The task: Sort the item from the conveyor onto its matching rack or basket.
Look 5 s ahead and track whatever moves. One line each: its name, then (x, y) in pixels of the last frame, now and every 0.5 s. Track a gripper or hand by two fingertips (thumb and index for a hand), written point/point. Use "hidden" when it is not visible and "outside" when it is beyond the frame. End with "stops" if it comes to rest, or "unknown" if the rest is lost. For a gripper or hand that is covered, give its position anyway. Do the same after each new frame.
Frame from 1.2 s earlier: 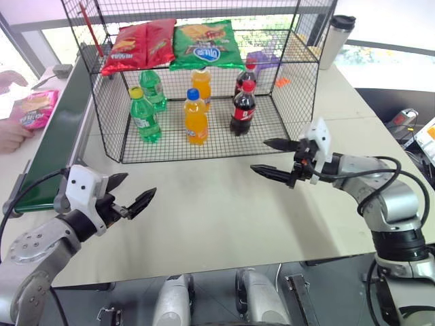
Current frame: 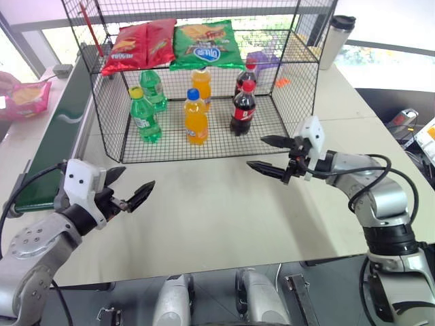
pink chip bag: (25, 101) (42, 67) (82, 67) (73, 86) (61, 109) (53, 124) (48, 132) (43, 139) (80, 102) (117, 64) (160, 82)
left gripper: (126, 167)/(155, 181) (125, 161)/(155, 175) (127, 164)/(156, 178) (54, 147)/(74, 169) (25, 139)/(33, 162) (40, 144)/(44, 161) (43, 145)/(46, 157) (42, 145)/(44, 152) (59, 104)/(61, 109) (76, 62)/(78, 67) (122, 75)/(125, 80)
right gripper: (260, 139)/(246, 162) (262, 139)/(247, 162) (262, 138)/(246, 161) (241, 119)/(226, 146) (227, 109)/(213, 140) (228, 109)/(214, 142) (231, 108)/(217, 140) (234, 107)/(219, 139) (241, 100)/(229, 127) (249, 94)/(239, 115) (251, 100)/(240, 123)
hand on the left: (8, 94)/(13, 88) (23, 79)/(38, 83) (68, 70)/(76, 77) outside outside outside outside outside outside outside outside
hand on the right: (12, 86)/(21, 83) (34, 56)/(44, 49) (62, 54)/(67, 47) outside outside outside outside outside outside outside outside

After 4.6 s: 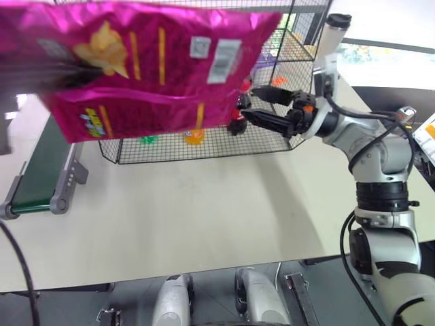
pink chip bag: (139, 69) (165, 85) (176, 94) (174, 94) (185, 92) (193, 95) (238, 82) (273, 55) (283, 29) (294, 16) (281, 19)
left gripper: (101, 67)/(103, 71) (128, 77)/(130, 82) (139, 84)/(142, 89) (138, 84)/(141, 89) (147, 81)/(150, 86) (137, 73)/(154, 98) (120, 72)/(143, 104) (126, 74)/(150, 98) (147, 74)/(173, 91) (146, 78)/(173, 94) (149, 85)/(177, 101)
right gripper: (250, 91)/(240, 112) (252, 102)/(240, 126) (256, 115)/(247, 139) (251, 117)/(244, 144) (233, 107)/(226, 120) (228, 102)/(221, 109) (266, 89)/(261, 93) (293, 62)/(290, 65) (300, 31)/(298, 36) (302, 14)/(299, 23) (288, 9)/(276, 36)

